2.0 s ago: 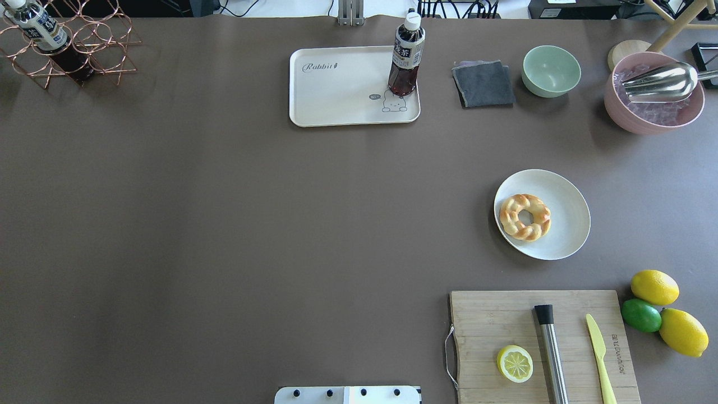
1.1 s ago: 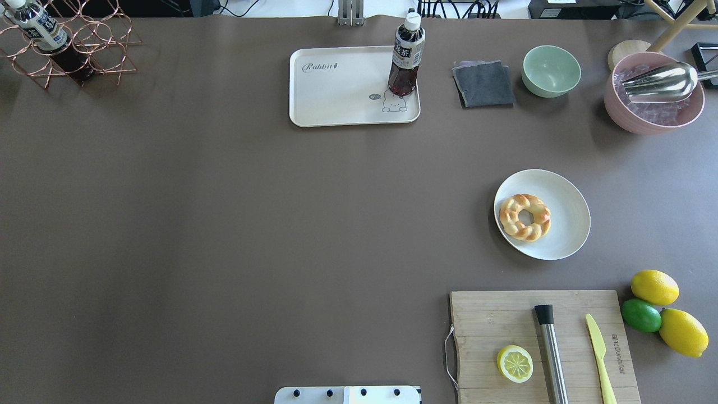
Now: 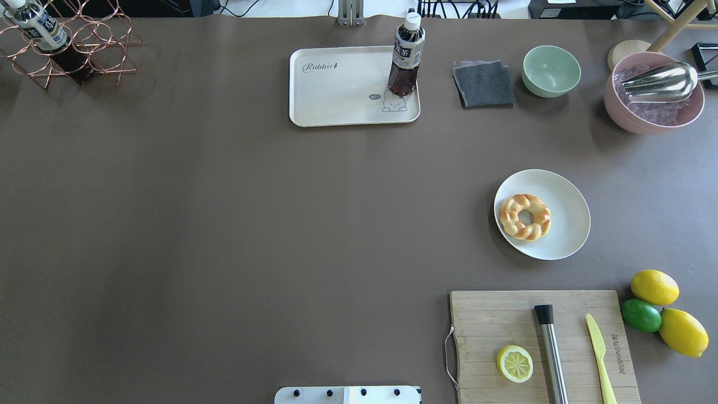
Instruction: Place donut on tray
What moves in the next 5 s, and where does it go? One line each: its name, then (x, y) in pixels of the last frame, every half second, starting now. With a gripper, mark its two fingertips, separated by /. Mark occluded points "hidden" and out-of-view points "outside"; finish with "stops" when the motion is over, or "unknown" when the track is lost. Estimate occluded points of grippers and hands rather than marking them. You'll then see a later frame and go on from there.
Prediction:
white round plate: (542, 214) (542, 214) (542, 214) (542, 214) (542, 214) (542, 214) (542, 214) (542, 215) (538, 219) (500, 203) (397, 179)
golden twisted donut: (525, 217) (525, 217) (525, 217) (525, 217) (525, 217) (525, 217) (525, 217) (525, 217) (521, 224) (483, 208) (383, 183)
robot's right gripper: outside outside outside outside (668, 175)/(705, 161) (601, 194)/(639, 187) (581, 209)/(617, 208) (574, 221)/(601, 222) (578, 219)/(581, 219) (550, 205)/(552, 205) (446, 185)/(448, 186)

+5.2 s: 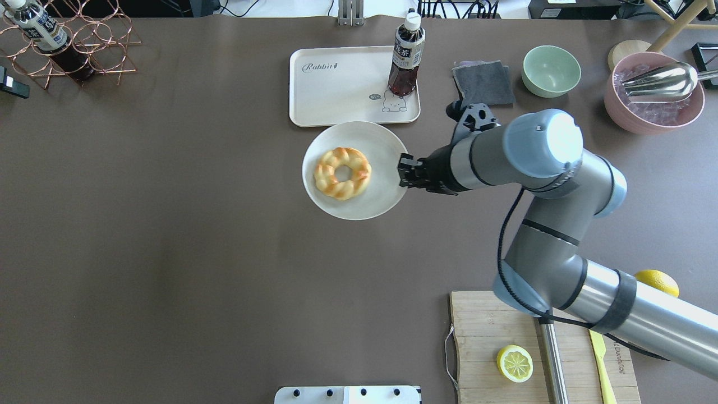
white round plate: (356, 171) (308, 167) (226, 167) (220, 167) (221, 164) (223, 157) (224, 150) (226, 146) (227, 149) (226, 151) (235, 130)
golden twisted donut: (342, 173) (293, 170) (213, 168) (208, 168) (208, 165) (210, 158) (212, 150) (214, 146) (216, 148) (217, 151) (226, 131)
robot's left gripper: outside/(24, 93) (77, 108)/(110, 95) (134, 130)/(170, 118) (150, 134)/(180, 125) (165, 144)/(182, 139) (167, 150)/(181, 147) (175, 150)/(177, 150) (177, 153)/(179, 153) (177, 155)/(178, 155) (176, 158)/(177, 158) (183, 136)/(184, 136)
robot's right gripper: (401, 182)/(403, 182) (301, 186)/(303, 187) (273, 187)/(275, 188) (269, 183)/(271, 184) (272, 172)/(274, 173) (274, 167)/(276, 168) (274, 167)/(276, 168) (272, 166)/(275, 168) (265, 164)/(282, 173) (248, 153)/(294, 178) (281, 143)/(330, 165)

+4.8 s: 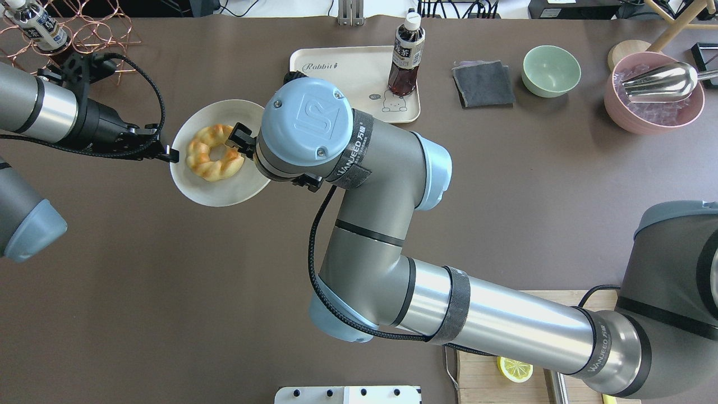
white round plate: (226, 153) (247, 103) (265, 68) (284, 59) (311, 60) (335, 67) (339, 76) stops
golden twisted donut: (215, 153) (237, 105) (255, 71) (273, 62) (301, 64) (325, 73) (328, 85) stops
robot's left gripper: (175, 153)/(176, 153) (201, 112)/(202, 112) (228, 81)/(229, 80) (261, 74)/(262, 73) (288, 76)/(288, 76) (301, 85)/(304, 83) (251, 91)/(280, 80) (128, 96)/(168, 88) outside outside outside
robot's right gripper: (253, 148)/(302, 172) (325, 141)/(373, 158) (417, 132)/(462, 135) (565, 126)/(604, 121) (711, 149)/outside outside outside outside outside stops

